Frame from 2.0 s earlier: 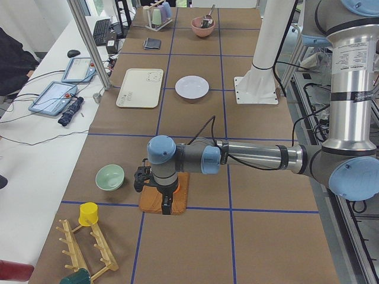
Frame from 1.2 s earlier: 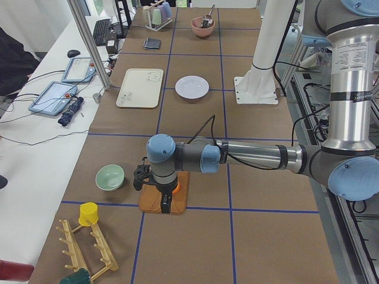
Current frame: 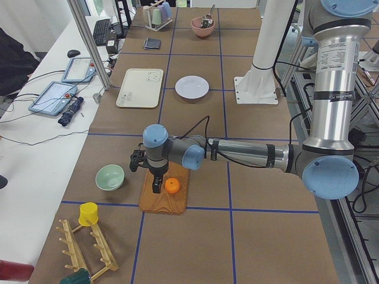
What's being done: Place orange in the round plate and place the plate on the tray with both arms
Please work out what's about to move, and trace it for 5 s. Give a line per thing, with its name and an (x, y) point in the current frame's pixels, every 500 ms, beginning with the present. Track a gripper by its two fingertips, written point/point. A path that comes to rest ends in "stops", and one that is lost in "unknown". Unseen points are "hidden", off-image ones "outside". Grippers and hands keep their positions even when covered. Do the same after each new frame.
orange: (172, 186) (172, 186) (172, 186) (172, 186) (172, 162) (172, 118) (177, 99) (184, 87) (190, 86) (192, 86) (194, 86)
robot's left gripper: (159, 191)/(163, 173) (163, 193)/(166, 176) (167, 194)/(170, 177) (170, 194)/(173, 178) (173, 181)/(175, 169) (170, 128)/(169, 117) (186, 93)/(183, 85) (188, 88)/(185, 81) (192, 91)/(189, 84) (193, 89)/(190, 79) (179, 89)/(176, 78)
robot's right gripper: (190, 3)/outside (189, 3)/outside (189, 3)/outside (189, 3)/outside (188, 2)/outside (188, 3)/outside (183, 8)/(184, 3) (177, 22)/(179, 20) (178, 27)/(180, 26) (178, 33)/(180, 32) (183, 52)/(185, 52)

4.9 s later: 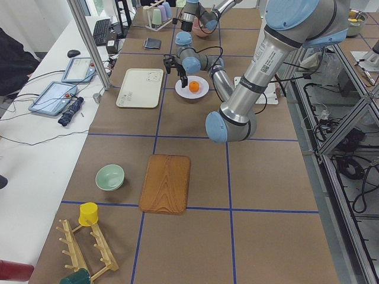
white round plate: (192, 87) (192, 87) (192, 87) (192, 87) (192, 87) (192, 87) (190, 86) (184, 84) (177, 81) (169, 80) (158, 80)
robot's left gripper: (184, 88)/(180, 77) (159, 99)/(157, 87) (146, 114)/(146, 102) (144, 123)/(145, 110) stops
robot's right gripper: (182, 48)/(184, 47) (187, 65)/(189, 66) (189, 71)/(192, 74) (188, 74)/(191, 77) (188, 76)/(191, 78) (191, 79)/(194, 81) (191, 80)/(195, 83) (191, 82)/(193, 84) (187, 79)/(187, 79) (169, 69)/(170, 69) (151, 67)/(152, 67)

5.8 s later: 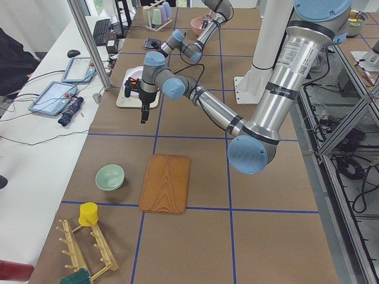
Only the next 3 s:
robot's left gripper: (143, 123)/(143, 111) (143, 124)/(144, 111) (145, 127)/(145, 114) (150, 155)/(156, 141) (160, 200)/(165, 180) (169, 215)/(172, 194) (168, 214)/(170, 192)
robot's right gripper: (146, 71)/(147, 71) (151, 61)/(156, 60) (163, 34)/(167, 29) (180, 11)/(179, 5) (189, 5)/(189, 1) (192, 5)/(192, 1) (193, 5)/(193, 1)

